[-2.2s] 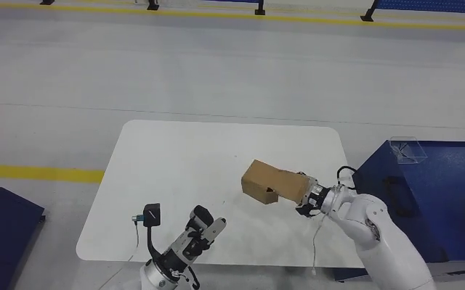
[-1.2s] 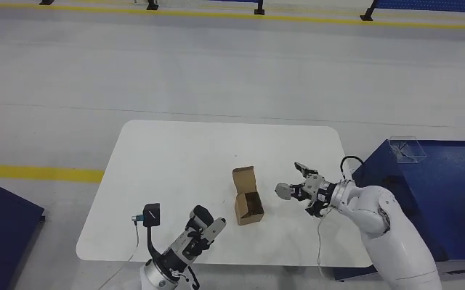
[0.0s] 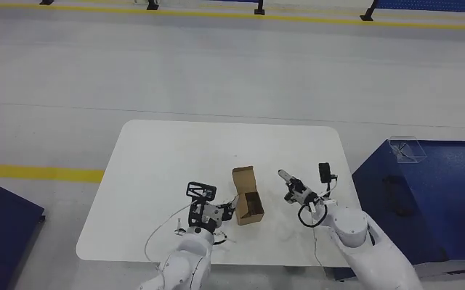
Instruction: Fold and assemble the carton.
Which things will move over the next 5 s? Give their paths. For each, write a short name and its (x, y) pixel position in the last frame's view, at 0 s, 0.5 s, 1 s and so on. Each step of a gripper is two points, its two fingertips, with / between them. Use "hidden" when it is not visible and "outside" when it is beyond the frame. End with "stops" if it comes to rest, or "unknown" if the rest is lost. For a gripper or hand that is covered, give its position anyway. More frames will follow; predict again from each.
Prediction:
brown cardboard carton: (248, 198) (248, 198) (248, 198) (248, 198) (248, 198) (251, 199) (250, 204) (245, 210) (241, 214) (243, 216) (245, 218)
robot's left gripper: (199, 187)/(242, 197) (207, 190)/(246, 200) (207, 193)/(247, 202) (213, 180)/(252, 186) (228, 176)/(251, 178) (246, 180)/(246, 180) (240, 186)/(240, 186) (235, 195)/(235, 195) (223, 204)/(224, 202) (227, 207)/(246, 209) (236, 208)/(264, 217)
robot's right gripper: (279, 170)/(288, 193) (264, 192)/(286, 201) (254, 200)/(280, 205) (266, 184)/(283, 199) (291, 180)/(296, 200) (290, 182)/(295, 202) (285, 182)/(291, 202) (279, 185)/(289, 206) (275, 201)/(297, 211) (262, 213)/(288, 219) (257, 215)/(283, 220)

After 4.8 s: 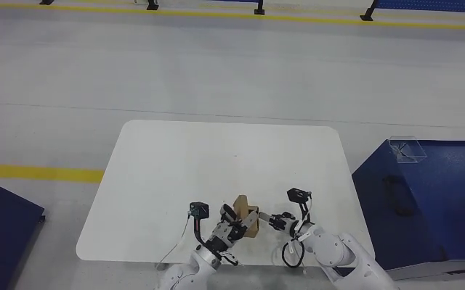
brown cardboard carton: (246, 217) (245, 220) (244, 220) (244, 221) (243, 221) (240, 223) (239, 223) (239, 224) (238, 223) (235, 222) (238, 218)
robot's left gripper: (233, 206)/(258, 213) (237, 208)/(267, 217) (237, 211)/(266, 219) (239, 215)/(267, 223) (237, 215)/(267, 223) (236, 216)/(265, 224) (230, 211)/(256, 218) (224, 201)/(251, 221) (225, 202)/(249, 244) (224, 203)/(244, 244) (223, 205)/(242, 242)
robot's right gripper: (258, 214)/(284, 219) (257, 215)/(283, 219) (260, 214)/(281, 219) (254, 217)/(278, 222) (255, 208)/(275, 217) (250, 213)/(273, 221) (249, 210)/(272, 219) (258, 204)/(279, 220) (256, 209)/(284, 217) (241, 207)/(270, 212) (247, 201)/(274, 209)

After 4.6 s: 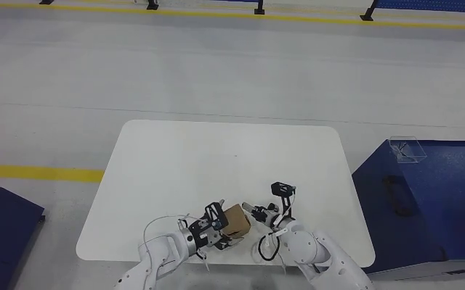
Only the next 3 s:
brown cardboard carton: (235, 222) (238, 217) (242, 212) (239, 207) (232, 202) stops
robot's left gripper: (224, 202)/(244, 242) (225, 207)/(242, 240) (231, 205)/(243, 223) (223, 203)/(233, 203) (195, 182)/(226, 188) (227, 182)/(249, 193) (241, 190)/(242, 190)
robot's right gripper: (242, 205)/(270, 210) (248, 201)/(274, 209) (258, 192)/(281, 204) (272, 185)/(290, 203) (271, 189)/(289, 206) (270, 193)/(288, 210) (270, 193)/(288, 210)

